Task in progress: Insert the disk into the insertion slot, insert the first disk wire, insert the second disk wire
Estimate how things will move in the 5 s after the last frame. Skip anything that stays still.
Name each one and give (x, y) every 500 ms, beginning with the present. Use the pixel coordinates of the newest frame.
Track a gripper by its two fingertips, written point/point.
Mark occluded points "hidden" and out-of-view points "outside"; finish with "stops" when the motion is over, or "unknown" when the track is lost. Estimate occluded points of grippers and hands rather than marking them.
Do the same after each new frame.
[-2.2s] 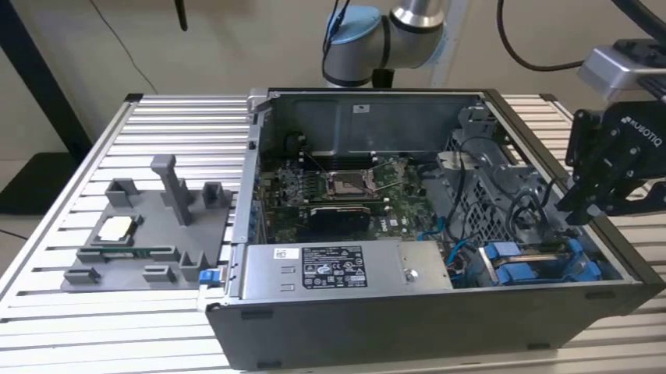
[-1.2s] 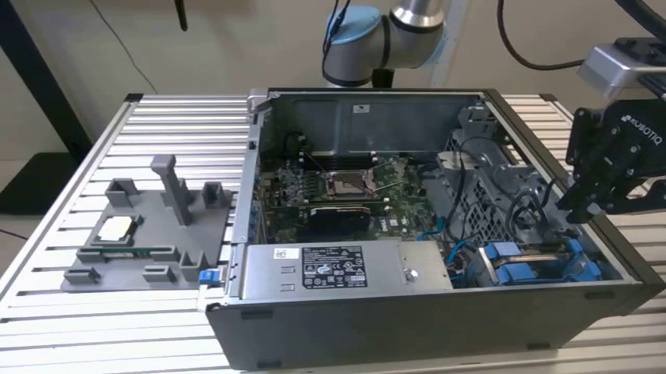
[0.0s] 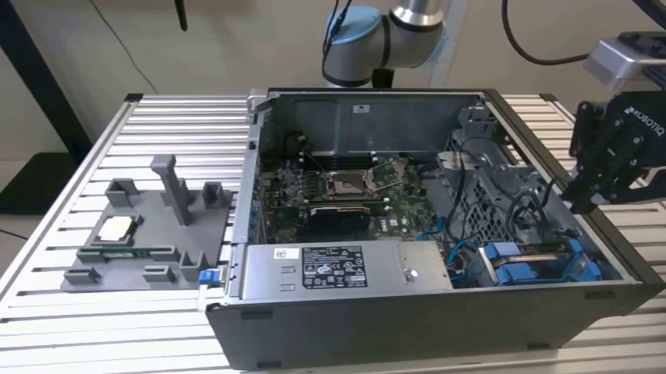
black disk cable: (542, 206) (542, 206) (542, 206) (542, 206) (542, 206) (542, 206) (542, 205) (540, 204) (537, 199) (531, 196) (525, 195)
gripper: (571, 200)/(580, 212) (568, 195)/(577, 207) (568, 192)/(577, 203) (572, 182)/(581, 193) (572, 179)/(581, 190) (575, 176)/(584, 187) (573, 176)/(582, 186) (572, 178)/(578, 185) (572, 180)/(575, 183) (568, 180)/(572, 184) (559, 180)/(562, 184)

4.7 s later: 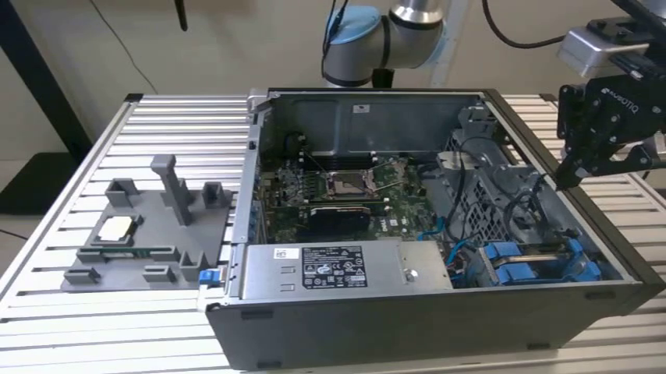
black disk cable: (529, 195) (522, 195) (518, 196) (516, 198) (515, 199) (514, 201) (514, 201) (513, 201) (512, 203) (510, 205) (509, 208)
gripper: (564, 180)/(567, 184) (556, 179)/(560, 183) (547, 181)/(550, 185) (542, 187)/(546, 191) (540, 194)/(544, 198) (539, 194)/(542, 198) (539, 194)/(542, 198) (539, 194)/(542, 198) (535, 196)/(538, 200) (529, 199)/(532, 203) (526, 205)/(529, 209)

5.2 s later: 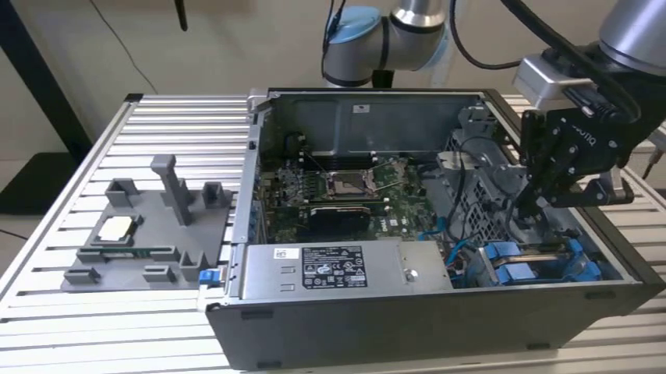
gripper: (525, 207)/(528, 211) (525, 215)/(528, 219) (527, 221)/(530, 226) (528, 222)/(531, 226) (528, 222)/(531, 226) (529, 222)/(532, 227) (534, 226)/(537, 231) (536, 231)/(539, 235) (539, 233)/(542, 238) stops

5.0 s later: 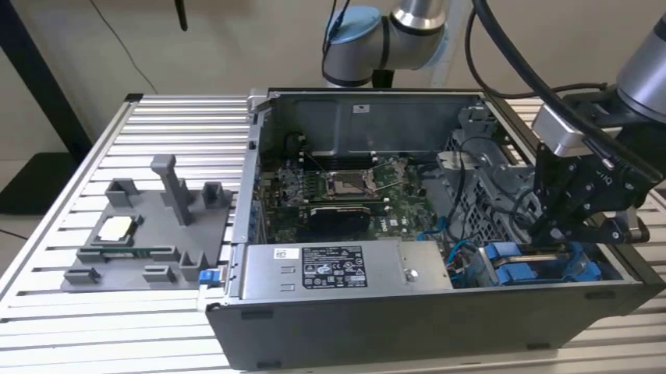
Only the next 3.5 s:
gripper: (539, 236)/(542, 241) (539, 238)/(542, 242) (537, 240)/(540, 245) (537, 235)/(544, 245) (542, 228)/(549, 238) (546, 223)/(553, 233) stops

